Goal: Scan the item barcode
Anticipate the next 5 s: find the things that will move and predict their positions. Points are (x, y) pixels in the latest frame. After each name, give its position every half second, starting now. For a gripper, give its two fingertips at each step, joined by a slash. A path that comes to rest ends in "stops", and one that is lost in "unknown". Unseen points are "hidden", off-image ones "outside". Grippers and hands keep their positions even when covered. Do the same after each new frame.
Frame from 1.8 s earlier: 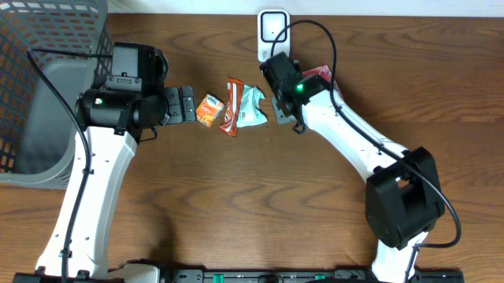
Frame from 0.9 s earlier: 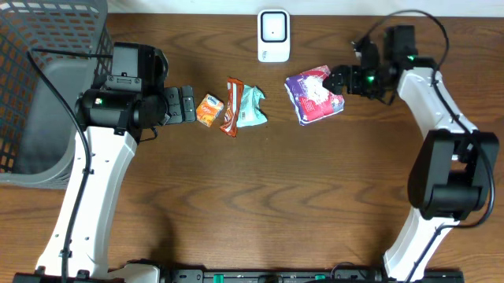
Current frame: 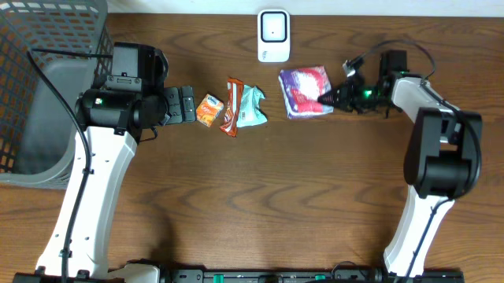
purple and red packet: (306, 92) (309, 62) (312, 33) (378, 50) (451, 78) (467, 80) (471, 81) stops
light teal packet: (251, 107) (251, 107) (251, 107) (251, 107) (251, 107) (251, 107) (251, 107) (251, 107) (251, 107) (253, 107) (277, 107)
robot's right gripper: (321, 95)/(321, 95) (301, 32)/(301, 32) (288, 35)/(288, 35) (421, 57)/(421, 57) (458, 92)/(458, 92) (464, 65)/(472, 85) (394, 73)/(406, 93) (281, 97)/(310, 102) (249, 101)/(278, 101) (247, 105)/(261, 106) (261, 104)/(261, 104)

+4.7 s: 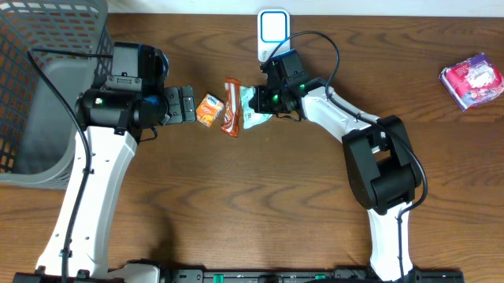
light teal packet: (254, 107) (293, 108) (312, 109) (329, 110) (334, 111) (334, 111) hidden hidden hidden hidden (317, 116)
robot's right gripper: (252, 104)/(253, 104) (288, 102)/(288, 102) (332, 102)/(332, 102) (299, 104)/(307, 103) (318, 90)/(335, 87) (331, 95)/(352, 98) (328, 105)/(340, 109) (336, 102)/(336, 102) (351, 101)/(351, 101) (313, 112)/(322, 110) (286, 115)/(300, 110)

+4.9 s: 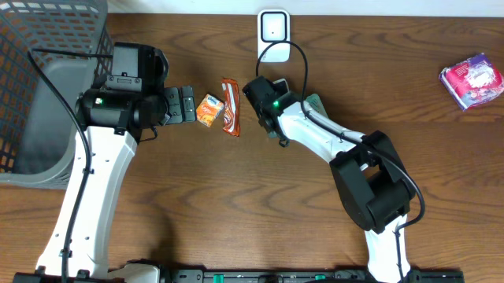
light teal packet: (317, 116) (317, 116) (316, 118) (301, 78) (279, 28) (282, 32) hidden (471, 132) (470, 121) (462, 116) (460, 113)
robot's right gripper: (286, 121)/(299, 116) (317, 90)/(344, 88) (307, 117)/(325, 115) (303, 90)/(304, 90) (277, 22)/(278, 22) (281, 43)/(282, 43) (420, 56)/(422, 56) (485, 131)/(486, 132) (486, 114)/(487, 116) (475, 111)/(477, 117) (472, 76)/(480, 104)

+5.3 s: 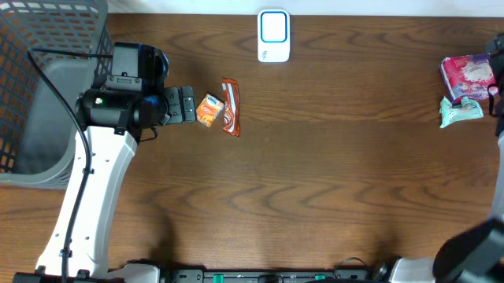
red-orange candy bar: (231, 107) (231, 107) (231, 107) (231, 107) (236, 107) (267, 107) (278, 114) (315, 114) stops
robot's right gripper: (500, 31)/outside (318, 50)/(343, 68) (231, 111)/(257, 115) (223, 123)/(251, 124) (236, 130)/(239, 129) (274, 123)/(274, 123) (286, 130)/(286, 130) (339, 128)/(348, 139) (339, 92)/(352, 96) (314, 99)/(331, 102) (312, 113)/(326, 114)

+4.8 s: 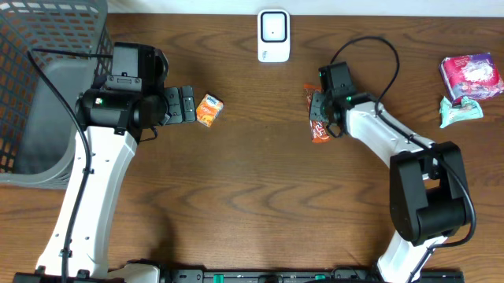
red-orange candy bar: (316, 114) (316, 113) (311, 84) (286, 32) (281, 28) (393, 50) (438, 81) (460, 113) (472, 133) stops
robot's right gripper: (316, 108)/(330, 110) (312, 116)/(322, 116) (310, 83)/(310, 83) (282, 33)/(283, 33) (277, 40)/(277, 40) (408, 48)/(408, 48) (502, 113)/(502, 113) (472, 127)/(476, 134) (499, 80)/outside (376, 57)/(407, 79) (384, 60)/(418, 80)

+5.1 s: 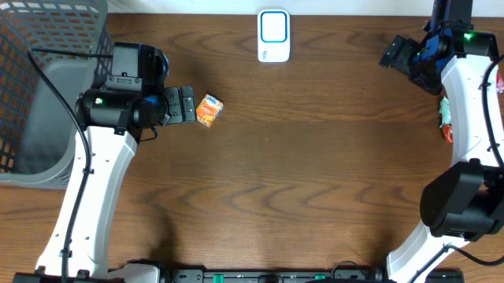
small orange tissue pack: (209, 110) (209, 110) (209, 110) (208, 110) (208, 110) (208, 112) (198, 106) (209, 115) (218, 120) (217, 112) (216, 105)
robot's left gripper: (149, 106)/(191, 104) (158, 101)/(198, 99) (182, 93)/(218, 99) (179, 97)/(212, 102) (185, 97)/(208, 101) (204, 109)/(206, 109) (193, 98)/(195, 98) (198, 107)/(200, 107) (223, 126)/(230, 128) (244, 125)/(245, 125) (234, 102)/(236, 102)

